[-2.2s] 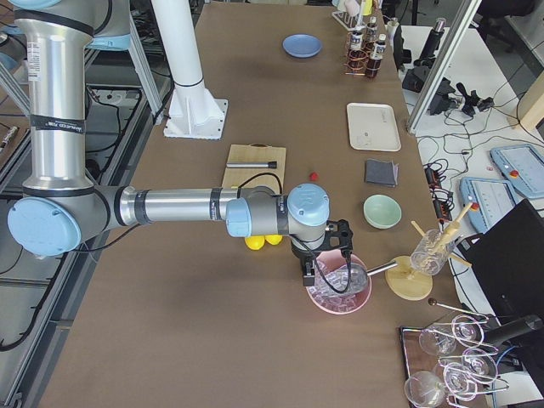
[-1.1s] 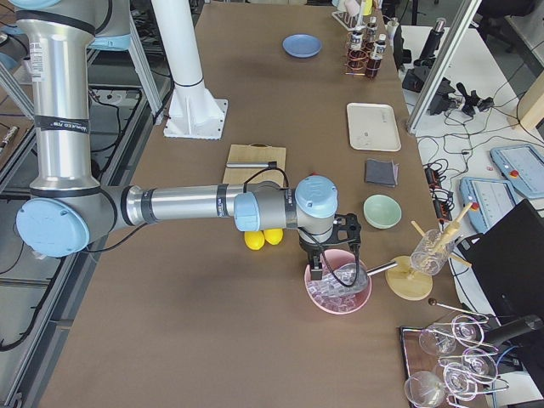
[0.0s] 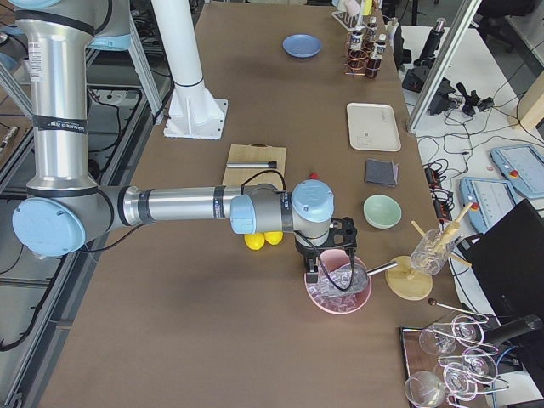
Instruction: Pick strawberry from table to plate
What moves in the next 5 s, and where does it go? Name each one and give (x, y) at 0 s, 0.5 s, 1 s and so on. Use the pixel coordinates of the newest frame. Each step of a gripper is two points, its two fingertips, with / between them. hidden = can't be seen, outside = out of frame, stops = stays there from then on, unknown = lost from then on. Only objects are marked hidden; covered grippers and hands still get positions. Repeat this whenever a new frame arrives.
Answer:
robot's left gripper: outside outside outside outside outside outside outside outside outside outside/(304, 2) (308, 14)/(305, 19)
robot's right gripper: (309, 246)/(311, 276) (308, 247)/(309, 277) (305, 248)/(307, 278) (305, 248)/(306, 278) (305, 248)/(306, 278) (305, 248)/(307, 278) (305, 248)/(307, 278) (305, 248)/(306, 278) (304, 246)/(306, 276) (307, 239)/(310, 268) (314, 227)/(317, 255)

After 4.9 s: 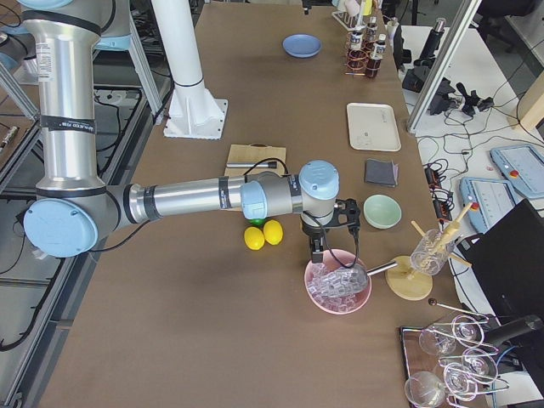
blue plate: (302, 46) (302, 46) (302, 46) (300, 46) (297, 47) (298, 48) (303, 48) (306, 58) (302, 88) (291, 106) (287, 117)
robot's left gripper: (308, 10)/(305, 15) (306, 21)/(303, 27) (304, 29)/(301, 35) (302, 35)/(299, 41) (299, 40)/(298, 41) (302, 37)/(302, 37) (308, 30)/(308, 31) (303, 50)/(303, 50) (296, 82)/(296, 82) (284, 102)/(284, 102) (278, 109)/(278, 110)
robot's right gripper: (312, 230)/(315, 258) (319, 215)/(320, 241) (318, 204)/(319, 229) (319, 200)/(319, 225) (319, 198)/(320, 223) (319, 197)/(321, 222) (322, 190)/(324, 213) (322, 171)/(322, 192) (316, 159)/(315, 179) (311, 161)/(310, 179) (308, 162)/(307, 180)

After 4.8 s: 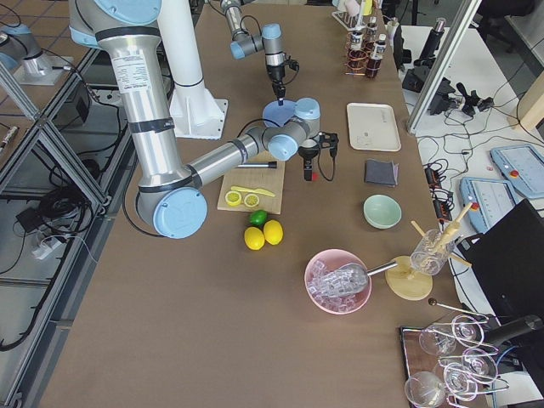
robot's left gripper: (279, 107)/(279, 107) (281, 109)/(281, 110) (287, 105)/(290, 107) (288, 99)/(293, 105) (289, 99)/(294, 104) (291, 97)/(296, 103) (294, 95)/(298, 101) (309, 74)/(309, 81) (313, 47)/(311, 55) (310, 32)/(309, 39) (308, 30)/(307, 37)
robot's right gripper: (310, 161)/(309, 180) (307, 163)/(306, 181) (310, 162)/(309, 179) (314, 163)/(314, 180) (314, 166)/(314, 182) (314, 169)/(314, 180) (320, 164)/(320, 170) (323, 144)/(323, 150) (309, 126)/(309, 131) (297, 117)/(297, 122) (292, 119)/(292, 124)

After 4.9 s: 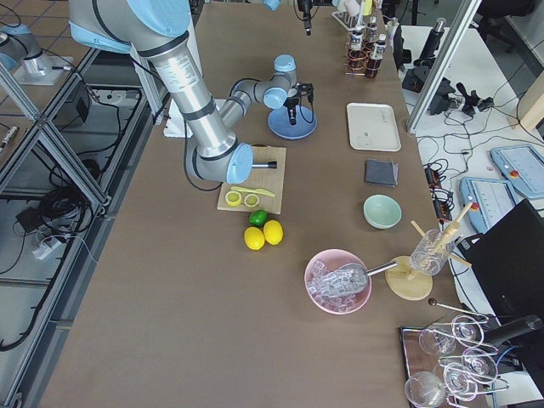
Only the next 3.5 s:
robot's left gripper: (308, 30)/(307, 37) (308, 30)/(307, 37) (308, 28)/(307, 35) (312, 7)/(309, 15) outside stops
robot's right gripper: (293, 119)/(293, 124) (289, 119)/(290, 125) (300, 113)/(301, 128) (319, 143)/(324, 161) (337, 204)/(344, 226) (339, 261)/(344, 291) (330, 260)/(332, 291) (316, 241)/(316, 272)

